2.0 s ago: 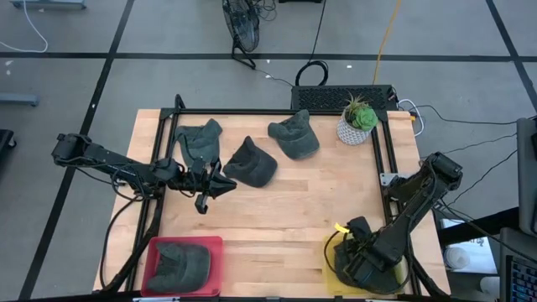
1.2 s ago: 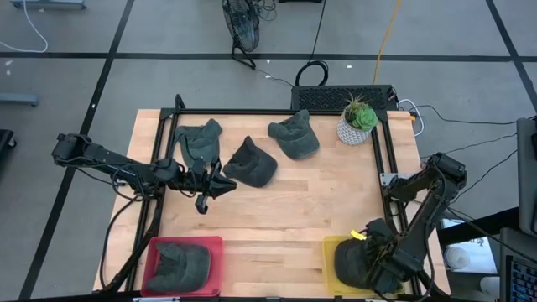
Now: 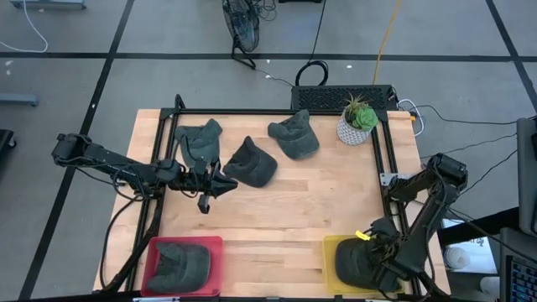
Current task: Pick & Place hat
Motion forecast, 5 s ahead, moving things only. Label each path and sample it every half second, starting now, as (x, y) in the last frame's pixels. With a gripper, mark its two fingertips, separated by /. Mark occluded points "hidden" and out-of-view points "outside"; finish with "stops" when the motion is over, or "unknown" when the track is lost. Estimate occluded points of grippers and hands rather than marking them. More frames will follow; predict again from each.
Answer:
robot's left gripper: (239, 184)/(239, 186) (239, 184)/(239, 186) (239, 186)/(238, 188) (238, 187)/(237, 189) (238, 186)/(238, 188) (241, 183)/(240, 185) (244, 171)/(244, 173) (222, 138)/(223, 140) (197, 143)/(198, 145) (192, 146)/(193, 148) (193, 140)/(196, 148)
robot's right gripper: (388, 238)/(390, 237) (374, 266)/(376, 265) (373, 280)/(376, 279) (375, 276)/(377, 275) (328, 220)/(329, 219) (296, 182)/(296, 181) (287, 183)/(287, 182) (303, 174)/(303, 173) (305, 179)/(305, 178) (305, 191)/(306, 190) (305, 193)/(305, 192)

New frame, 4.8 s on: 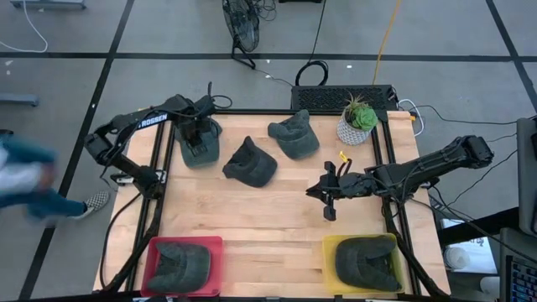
grey-green cap: (199, 143) (198, 143) (198, 144) (195, 144) (198, 150) (191, 169) (201, 197) (196, 233) (192, 248) (190, 257) (188, 265)
robot's left gripper: (192, 143)/(194, 148) (195, 138)/(198, 146) (194, 146)/(196, 151) (190, 150)/(191, 151) (196, 154)/(196, 154) (189, 169)/(189, 170) (197, 196)/(198, 196) (200, 233)/(201, 233) (189, 269)/(189, 269) (193, 268)/(194, 268) (188, 272)/(188, 272)
robot's right gripper: (305, 193)/(305, 192) (305, 193)/(305, 192) (305, 193)/(305, 192) (305, 193)/(305, 192) (305, 193)/(305, 192) (303, 192)/(303, 190) (295, 173)/(295, 172) (295, 158)/(295, 157) (295, 156)/(295, 155) (295, 152)/(295, 151) (295, 151)/(296, 149)

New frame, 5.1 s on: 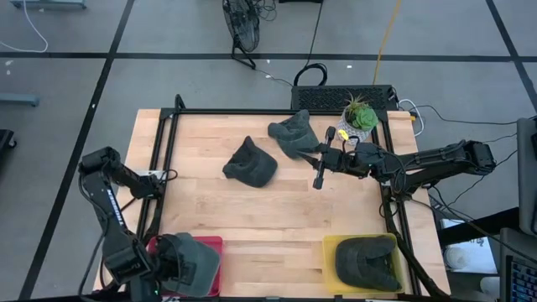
robot's left gripper: (187, 270)/(188, 271) (192, 263)/(194, 264) (177, 258)/(183, 261) (170, 279)/(173, 286) (173, 270)/(179, 286) (176, 273)/(179, 284) (170, 285)/(170, 285) (179, 286)/(180, 286) (179, 279)/(183, 283) (188, 286)/(193, 293) (180, 293)/(184, 300)

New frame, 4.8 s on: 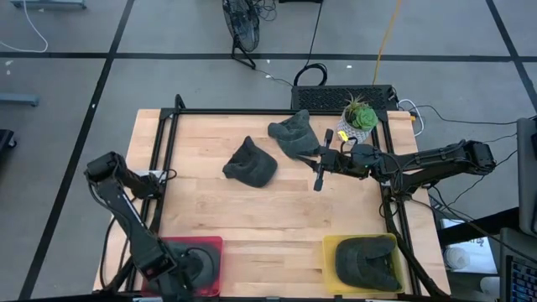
robot's left gripper: (183, 292)/(188, 300) (168, 284)/(173, 292) (174, 281)/(178, 289) (166, 271)/(171, 279) (167, 238)/(172, 245) (156, 239)/(160, 246) (196, 247)/(199, 256) (201, 254)/(203, 263) (199, 258)/(200, 267) (196, 248)/(198, 257) (215, 222)/(218, 231)

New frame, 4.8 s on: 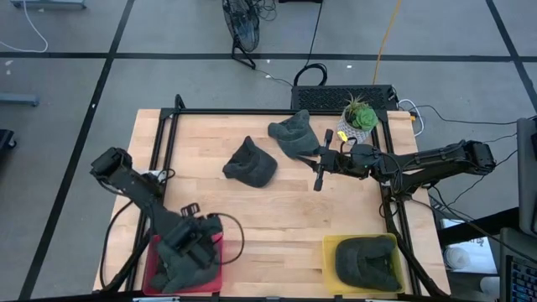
black cap: (251, 164) (251, 164) (251, 164) (251, 164) (251, 164) (251, 164) (251, 164) (251, 164) (251, 164) (252, 165) (261, 170)
robot's left gripper: (204, 229)/(207, 238) (223, 217)/(226, 226) (214, 223)/(217, 231) (212, 226)/(215, 234) (224, 190)/(228, 197) (243, 159)/(248, 165) (274, 135)/(278, 142) (275, 136)/(278, 142) (250, 156)/(254, 162) (250, 163)/(254, 168) (260, 174)/(260, 174)
robot's right gripper: (295, 154)/(295, 153) (295, 154)/(295, 153) (295, 154)/(295, 153) (295, 154)/(295, 153) (295, 154)/(295, 153) (307, 145)/(308, 143) (310, 145)/(310, 143) stops

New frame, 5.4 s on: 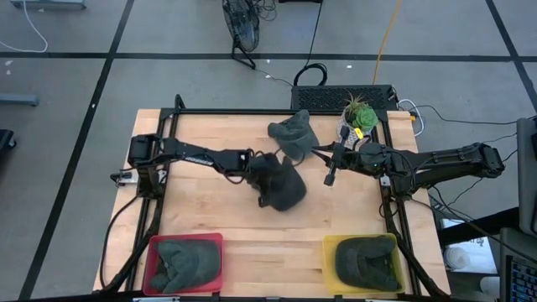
black cap: (280, 185) (280, 206) (280, 211) (280, 211) (280, 211) (280, 211) (280, 211) (280, 211) (280, 209) (283, 203) (300, 193)
robot's left gripper: (278, 189)/(278, 190) (284, 210)/(284, 212) (276, 205)/(276, 207) (263, 169)/(263, 171) (252, 180)/(252, 182) (248, 181)/(248, 183) (248, 182)/(247, 184) (244, 180)/(244, 182) (245, 177)/(245, 180) (245, 177)/(245, 179) (246, 170)/(246, 172)
robot's right gripper: (310, 149)/(311, 147) (310, 147)/(310, 146) (310, 150)/(311, 149) (303, 173)/(303, 172) (286, 185)/(286, 184) (272, 203)/(272, 202) (279, 214)/(278, 207) (281, 215)/(280, 208) (282, 214)/(281, 209) (282, 212)/(282, 211) (296, 193)/(296, 192)

